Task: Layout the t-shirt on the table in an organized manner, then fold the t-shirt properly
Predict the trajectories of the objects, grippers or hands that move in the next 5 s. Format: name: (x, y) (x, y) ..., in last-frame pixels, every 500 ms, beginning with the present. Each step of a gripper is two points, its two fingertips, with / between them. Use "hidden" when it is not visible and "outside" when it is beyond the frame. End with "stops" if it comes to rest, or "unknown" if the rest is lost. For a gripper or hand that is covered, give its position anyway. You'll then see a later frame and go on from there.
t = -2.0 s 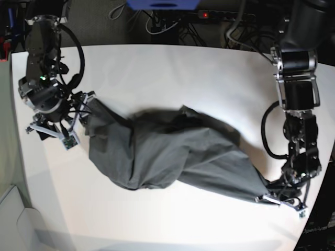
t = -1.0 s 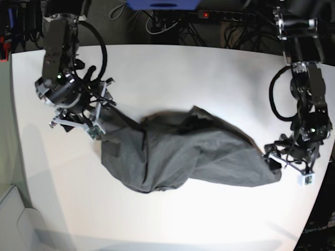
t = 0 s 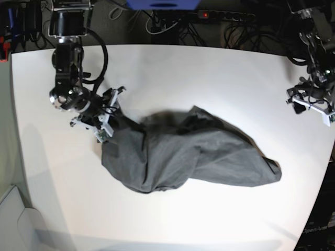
dark grey t-shirt: (181, 152) (185, 153) (185, 157) (185, 159) (185, 159) (185, 159) (186, 159) (186, 160) stops
robot's left gripper: (316, 103)/(297, 110) (320, 91)/(301, 98) (333, 88)/(314, 95) (334, 82)/(315, 90) (333, 87)/(314, 95) (334, 83)/(315, 90) outside/(321, 84) outside/(323, 83) outside/(323, 80) outside/(324, 72) outside/(324, 82)
robot's right gripper: (121, 114)/(111, 120) (98, 157)/(97, 158) (109, 216)/(108, 216) (138, 197)/(125, 210) (140, 164)/(123, 179) (144, 161)/(127, 174) (150, 166)/(144, 170) (138, 219)/(137, 220) outside (167, 227)/(155, 237) (137, 168)/(122, 183)

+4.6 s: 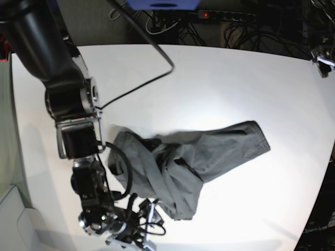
dark grey t-shirt: (184, 162) (184, 162) (184, 162) (184, 162) (174, 167) (164, 168) (161, 166) (161, 166) (161, 166) (149, 154) (139, 150)
robot's left gripper: outside/(323, 74) outside/(325, 84) outside/(324, 86) outside/(322, 84) outside/(322, 83) outside/(322, 85) outside/(322, 81) outside/(322, 84) outside/(322, 83) outside/(322, 89) outside/(322, 87)
robot's right gripper: (163, 223)/(148, 234) (133, 146)/(119, 160) (122, 135)/(107, 147) (135, 131)/(121, 143) (129, 158)/(129, 159) (78, 229)/(77, 229) (83, 187)/(67, 191) (116, 146)/(101, 155) (108, 144)/(94, 150) (88, 120)/(87, 121) (50, 132)/(44, 136)

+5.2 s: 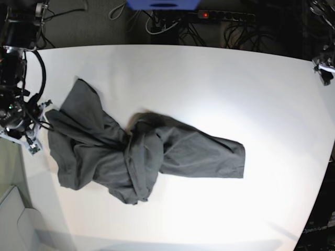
dark grey t-shirt: (135, 149) (135, 149) (135, 149) (135, 149) (128, 136) (121, 119) (121, 118) (121, 118) (122, 119) (123, 122) (124, 129)
robot's left gripper: outside/(324, 83) outside/(327, 86) outside/(326, 83) outside/(326, 83) outside/(325, 89) outside/(322, 93) outside/(323, 92) outside/(324, 91) outside/(324, 91) outside/(324, 92) outside/(331, 86)
robot's right gripper: (41, 125)/(31, 131) (109, 124)/(92, 138) (137, 123)/(121, 135) (131, 127)/(119, 135) (119, 93)/(119, 94) (98, 81)/(97, 82) (118, 71)/(104, 89) (132, 77)/(117, 94) (126, 85)/(111, 100) (124, 114)/(123, 115) (154, 153)/(153, 155)

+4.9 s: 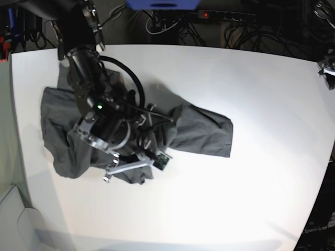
dark grey t-shirt: (123, 128) (128, 135) (140, 145) (142, 148) (142, 148) (142, 148) (138, 143) (119, 128) (111, 121) stops
robot's left gripper: outside/(329, 87) outside outside outside outside/(317, 82) outside/(318, 87) outside/(319, 101) (277, 122)/(254, 121) (204, 111)/(180, 99) (149, 131)/(125, 122) (149, 130)/(126, 122)
robot's right gripper: (148, 153)/(147, 155) (180, 188)/(179, 190) (188, 235)/(187, 236) (192, 226)/(176, 237) (160, 170)/(146, 181) (166, 128)/(151, 140) (143, 110)/(142, 111) (87, 91)/(84, 93) (90, 104)/(81, 110) stops

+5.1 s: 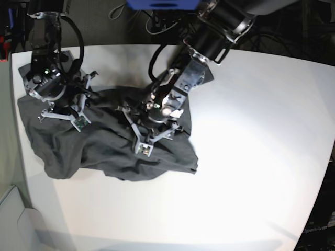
dark grey t-shirt: (111, 121) (109, 121) (137, 127) (161, 132) (168, 133) (170, 133) (170, 133) (171, 132) (176, 125) (183, 118) (191, 111)
robot's left gripper: (151, 133)/(128, 125) (143, 138)/(141, 137) (242, 177)/(240, 177) (288, 169)/(277, 171) (290, 139)/(270, 141) (269, 100)/(249, 102) (267, 106)/(246, 107) (257, 94)/(241, 96) (261, 98)/(259, 98) (301, 77)/(300, 78) (292, 48)/(285, 52)
robot's right gripper: (88, 106)/(80, 112) (80, 107)/(71, 113) (80, 104)/(72, 109) (83, 103)/(75, 109) (84, 98)/(76, 104) (87, 100)/(79, 105) stops

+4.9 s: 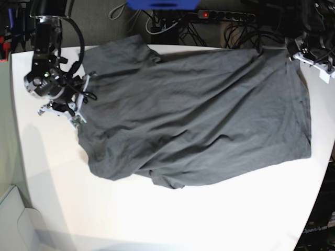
dark grey t-shirt: (191, 111) (191, 111) (191, 110) (192, 110) (195, 109) (199, 108) (201, 106) (201, 106) (201, 106) (198, 108) (186, 116)
robot's left gripper: (292, 51)/(290, 52) (296, 59)/(284, 64) (299, 73)/(281, 81) (308, 92)/(289, 99) (296, 92)/(278, 101) (298, 103)/(280, 113) (297, 104)/(280, 113) (297, 103)/(280, 112) (298, 104)/(280, 113) (299, 107)/(281, 116) (297, 101)/(281, 112)
robot's right gripper: (87, 101)/(78, 107) (77, 124)/(67, 131) (91, 170)/(78, 179) (106, 168)/(94, 174) (105, 158)/(105, 159) (112, 94)/(110, 96) (122, 65)/(116, 78) (135, 140)/(122, 158) (158, 138)/(145, 153) (150, 151)/(149, 152) (120, 206)/(119, 207)

